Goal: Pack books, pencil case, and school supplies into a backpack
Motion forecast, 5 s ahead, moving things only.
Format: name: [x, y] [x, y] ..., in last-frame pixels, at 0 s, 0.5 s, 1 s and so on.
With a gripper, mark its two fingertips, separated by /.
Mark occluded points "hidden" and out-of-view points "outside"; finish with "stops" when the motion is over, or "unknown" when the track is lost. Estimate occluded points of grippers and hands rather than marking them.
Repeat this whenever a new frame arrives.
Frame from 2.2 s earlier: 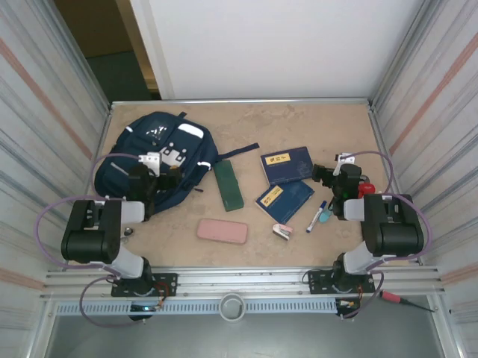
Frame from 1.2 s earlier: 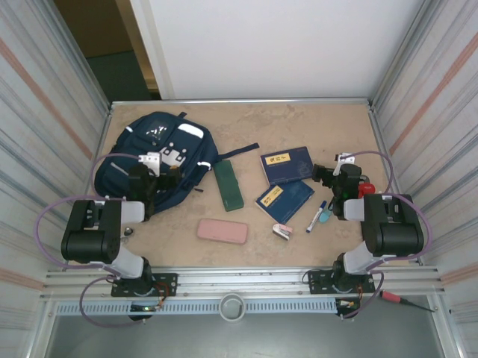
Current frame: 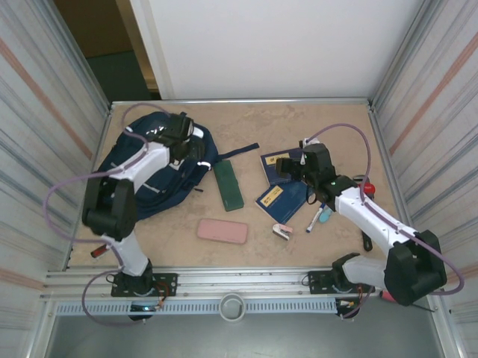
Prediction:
navy backpack: [156, 164] [158, 163] [161, 162] [204, 148] [203, 148] [200, 146] [198, 143] [198, 143] [198, 143] [199, 144] [206, 142]
dark green flat case: [229, 185] [229, 185] [229, 185] [245, 200] stops
left gripper: [204, 146]/[202, 154] [205, 146]/[203, 151] [207, 145]/[204, 148] [240, 144]/[238, 147] [216, 145]/[212, 154] [202, 190]/[199, 200] [212, 205]/[210, 213] [213, 186]/[210, 191] [214, 171]/[210, 175] [196, 171]/[194, 174] [199, 176]/[197, 179]
right gripper: [276, 163]/[277, 172] [276, 167]/[277, 176] [275, 170]/[276, 179] [275, 161]/[276, 170] [247, 155]/[249, 165] [246, 154]/[250, 163] [236, 138]/[241, 146] [234, 138]/[240, 147] [233, 138]/[240, 147] [238, 145]/[245, 154] [250, 146]/[256, 154]

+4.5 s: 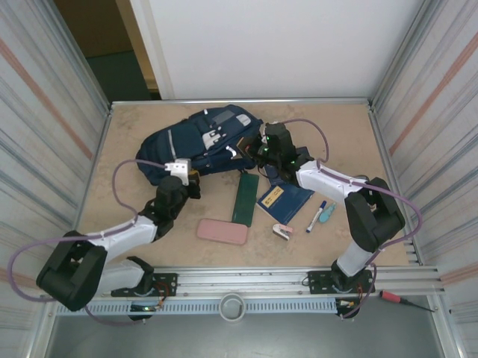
navy backpack: [199, 144] [206, 142] [212, 141] [214, 141] [210, 141] [205, 141] [204, 142] [205, 143] [205, 144] [203, 147] [202, 150]
left gripper: [196, 171]/[194, 174] [199, 176]/[197, 179] [205, 181]/[203, 183] [210, 181]/[207, 183] [205, 180]/[203, 183] [199, 179]/[196, 182] [204, 177]/[202, 181] [202, 178]/[200, 181] [197, 181]/[195, 184] stops
right gripper: [238, 145]/[245, 154] [250, 146]/[256, 154] [263, 143]/[268, 150] [251, 155]/[265, 167] [246, 148]/[259, 159] [245, 135]/[253, 143] [229, 155]/[247, 169] [224, 160]/[234, 169] [230, 153]/[235, 159] [231, 153]/[236, 158] [231, 160]/[237, 165]

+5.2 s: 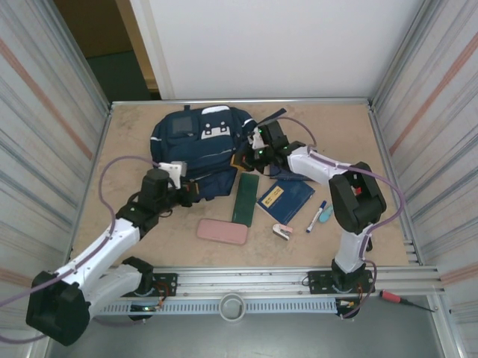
navy backpack: [202, 151] [203, 152] [203, 153] [197, 153] [192, 154] [191, 153] [191, 149] [192, 149] [192, 157] [189, 160] [192, 156]
left gripper: [197, 184]/[196, 187] [207, 188]/[206, 191] [215, 192]/[214, 195] [202, 189]/[202, 192] [212, 193]/[212, 196] [217, 188]/[216, 191] [206, 187]/[205, 190] [205, 187]/[204, 190] [210, 187]/[209, 190] [200, 189]/[200, 192] [189, 191]/[189, 194]
right gripper: [232, 163]/[237, 167] [231, 163]/[244, 172] [231, 166]/[246, 176] [241, 157]/[245, 162] [234, 152]/[243, 157] [230, 164]/[246, 171] [237, 151]/[246, 158] [239, 150]/[248, 157] [238, 161]/[249, 168] [241, 162]/[246, 168] [243, 159]/[248, 165]

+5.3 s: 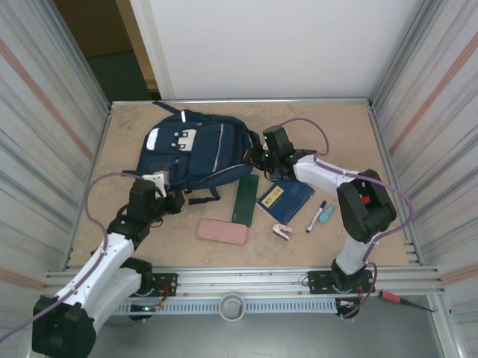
navy backpack: [194, 153] [185, 159] [186, 161] [187, 161] [190, 156] [193, 151] [189, 147] [185, 145] stops
left gripper: [182, 192]/[181, 195] [192, 186]/[192, 192] [218, 175]/[215, 184] [223, 162]/[218, 169] [204, 140]/[202, 144] [201, 125]/[200, 128] [201, 120]/[201, 123] [232, 135]/[231, 142] [277, 159]/[273, 168] [281, 158]/[273, 167] [280, 154]/[273, 163]
right gripper: [244, 157]/[249, 163] [232, 166]/[242, 174] [253, 160]/[256, 168] [269, 161]/[270, 170] [272, 165]/[273, 173] [251, 159]/[252, 167] [235, 163]/[237, 171] [262, 158]/[270, 170] [304, 148]/[320, 164] [303, 158]/[318, 171] [313, 157]/[320, 167]

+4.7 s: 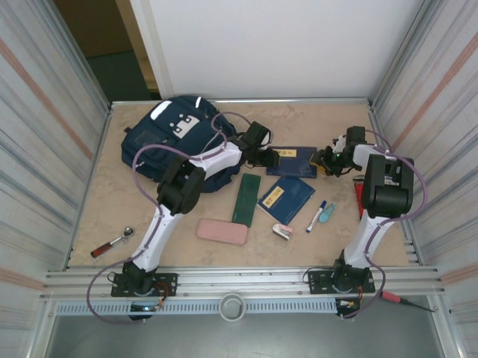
dark navy book with yellow label: [291, 162] [294, 154] [284, 138] [270, 136] [264, 134] [258, 132] [246, 129] [233, 127] [240, 128] [263, 135] [286, 142]
left gripper: [280, 157]/[273, 166] [279, 152]/[273, 161] [266, 141]/[262, 151] [267, 139]/[255, 152] [263, 137]/[252, 152] [257, 135]/[250, 146] [242, 132]/[239, 137] [227, 132]/[225, 136] [226, 135]/[224, 139] [222, 143]/[218, 148] [218, 152]/[212, 157]
right gripper: [310, 160]/[318, 171] [314, 155]/[321, 165] [301, 143]/[307, 153] [286, 144]/[292, 155] [280, 143]/[286, 155] [276, 145]/[283, 159] [274, 149]/[286, 164] [255, 147]/[274, 163] [249, 139]/[255, 145] [270, 145]/[275, 151] [291, 152]/[295, 157]

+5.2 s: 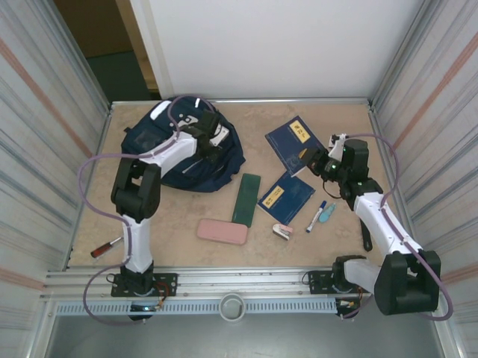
navy backpack: [182, 144] [186, 145] [190, 146] [207, 149] [238, 155] [218, 152] [184, 145] [175, 140] stops
dark navy book with yellow label: [296, 145] [265, 143] [234, 140] [217, 141] [236, 149] hidden hidden hidden hidden hidden hidden
blue book with yellow label: [286, 197] [287, 197] [287, 197] [288, 198] [288, 198] [288, 198] [288, 198] [288, 198] [294, 184] [303, 175] [303, 175]
left gripper: [216, 155]/[210, 160] [209, 142]/[205, 147] [203, 130]/[200, 133] [199, 121]/[198, 124] [202, 123]/[201, 126] [201, 122]/[201, 126] [201, 122]/[200, 127] [231, 156]/[228, 164] [240, 165]/[237, 173] [270, 174]/[266, 183] [300, 179]/[294, 188]
right gripper: [300, 154]/[303, 160] [272, 149]/[278, 157] [245, 144]/[253, 155] [236, 144]/[245, 155] [263, 153]/[269, 161] [273, 155]/[278, 163] [289, 157]/[293, 166] [276, 174]/[289, 183] [291, 160]/[299, 169] [319, 153]/[331, 169] [319, 158]/[333, 175]

